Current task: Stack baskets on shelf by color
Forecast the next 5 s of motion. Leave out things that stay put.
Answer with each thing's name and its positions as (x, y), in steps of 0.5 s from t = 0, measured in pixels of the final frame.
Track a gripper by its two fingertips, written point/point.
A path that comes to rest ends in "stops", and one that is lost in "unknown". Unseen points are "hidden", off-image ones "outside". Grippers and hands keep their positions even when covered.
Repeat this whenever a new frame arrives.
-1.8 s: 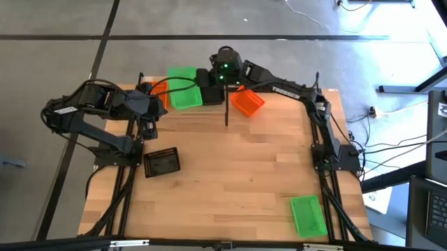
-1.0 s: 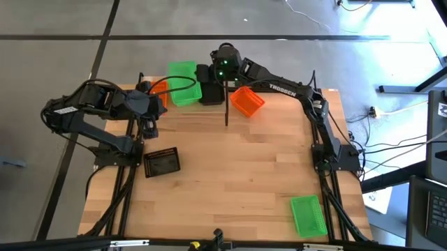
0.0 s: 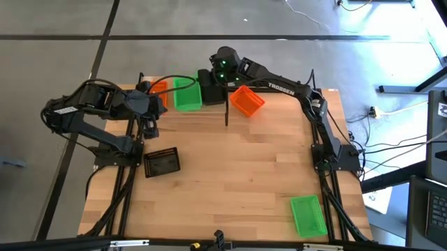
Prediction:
robot's left gripper: (168, 110)/(168, 110) (165, 111)/(165, 111) (159, 114)/(159, 114) (161, 127)/(163, 130) (167, 146)/(170, 149) (166, 150)/(167, 153) (167, 149)/(168, 152) (170, 150)/(170, 154) (174, 151)/(174, 154) (177, 154)/(177, 156) (181, 148)/(181, 148)
robot's right gripper: (196, 80)/(199, 80) (195, 79)/(197, 78) (231, 100)/(232, 97) (248, 112)/(248, 108) stops

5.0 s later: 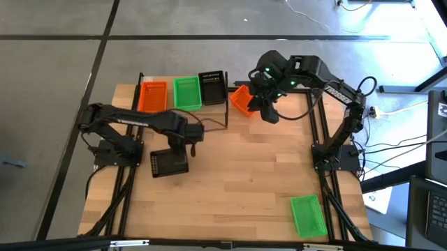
black plastic basket: (169, 162) (189, 133) (208, 94) (211, 79) (211, 78) (211, 82) (211, 87) stops
robot's left gripper: (181, 148)/(181, 148) (194, 115)/(194, 115) (202, 71)/(202, 71) (202, 62)/(202, 62) (199, 64)/(199, 64) (200, 68)/(201, 68) (201, 68)/(203, 68) (199, 67)/(201, 67) (197, 92)/(198, 94) (190, 101)/(191, 103) (184, 99)/(185, 101)
robot's right gripper: (249, 111)/(248, 108) (256, 103)/(255, 99) (257, 99)/(256, 95) (257, 99)/(256, 95) (257, 99)/(256, 95) (257, 99)/(256, 95) (257, 99)/(256, 95) (259, 100)/(258, 96) (275, 114)/(275, 110) (298, 159)/(298, 156) (299, 194)/(298, 191)

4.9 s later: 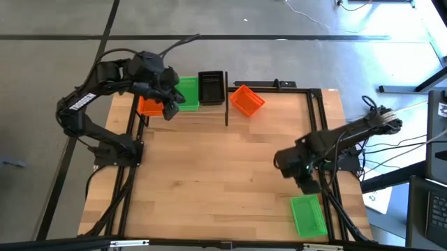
green plastic basket: (308, 216) (308, 216) (309, 215) (293, 210) (274, 192) (256, 151) (230, 98) (205, 83) (195, 78) (189, 73) (188, 71)
robot's left gripper: (185, 98)/(186, 101) (182, 102)/(183, 104) (182, 102)/(183, 104) (182, 102)/(183, 104) (181, 102)/(181, 105) (172, 103)/(172, 105) (170, 100)/(171, 102) (165, 96)/(166, 98) (168, 95)/(169, 98) (178, 72)/(179, 75) (185, 68)/(186, 71)
robot's right gripper: (299, 188)/(298, 185) (304, 199)/(303, 196) (302, 199)/(301, 196) (288, 197)/(288, 197) (273, 184)/(273, 184) (258, 132)/(258, 132) (233, 76)/(233, 76) (204, 62)/(204, 62) (196, 59)/(196, 59) (196, 53)/(196, 53) (195, 51)/(195, 51)

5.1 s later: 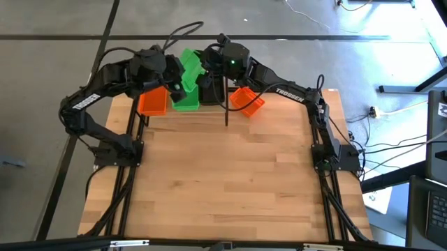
green plastic basket: (189, 70) (188, 70) (188, 68) (187, 68) (187, 70) (184, 77) (183, 77) (184, 80) (186, 85) (187, 88) (188, 89)
robot's left gripper: (184, 66)/(185, 69) (182, 62)/(183, 65) (180, 59)/(182, 62) (181, 59)/(181, 59) (181, 60)/(181, 60) (179, 67)/(179, 67) (176, 67)/(176, 67) (170, 74)/(170, 74) (176, 80)/(176, 80) stops
robot's right gripper: (195, 51)/(195, 51) (195, 51)/(195, 51) (194, 52)/(194, 52) (195, 52)/(195, 52) (193, 54)/(195, 51) (196, 58)/(199, 53) (202, 60)/(206, 56) (211, 62)/(214, 57) (219, 59)/(222, 54) (219, 58)/(223, 53) (221, 57)/(225, 51)

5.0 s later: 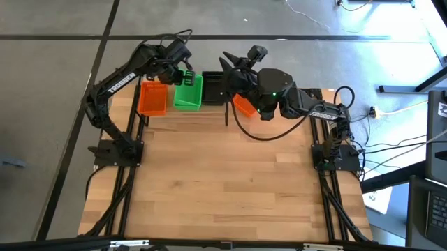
robot's left gripper: (177, 81)/(179, 81) (178, 79)/(179, 79) (177, 83)/(177, 83) (179, 78)/(179, 78) (181, 81)/(181, 81) (179, 79)/(179, 79) (178, 81)/(178, 81) (172, 77)/(172, 77) (160, 78)/(160, 78) (155, 78)/(155, 78) (155, 78)/(155, 78)
robot's right gripper: (221, 57)/(225, 51) (221, 57)/(225, 51) (222, 56)/(226, 51) (223, 53)/(227, 48) (224, 52)/(228, 47) (224, 52)/(228, 47) (224, 51)/(228, 46) (236, 50)/(239, 45) (254, 81)/(256, 78) (257, 105)/(256, 102) (254, 112)/(252, 110)

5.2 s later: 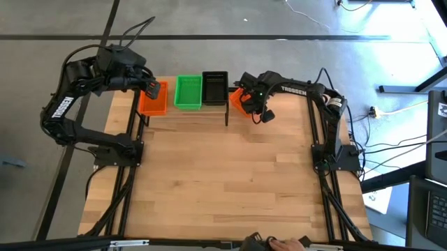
orange plastic basket: (247, 101) (247, 101) (246, 101) (247, 104) (254, 111) (240, 142) (216, 151) (210, 151) stops
robot's left gripper: (155, 78)/(155, 78) (156, 78)/(156, 78) (156, 78)/(156, 78) (156, 78)/(156, 78) (154, 81)/(154, 81) (153, 81)/(153, 81) (155, 84)/(155, 84) (154, 85)/(154, 85) (153, 86)/(153, 86) (154, 96)/(154, 96) (161, 110)/(161, 110)
robot's right gripper: (255, 114)/(253, 112) (257, 112)/(255, 110) (258, 111)/(256, 109) (252, 113)/(251, 110) (257, 122)/(257, 122) (247, 156)/(247, 156) (210, 165)/(210, 165) (213, 167)/(213, 166) (211, 168)/(210, 164) (211, 154)/(210, 150) (234, 133)/(234, 131)

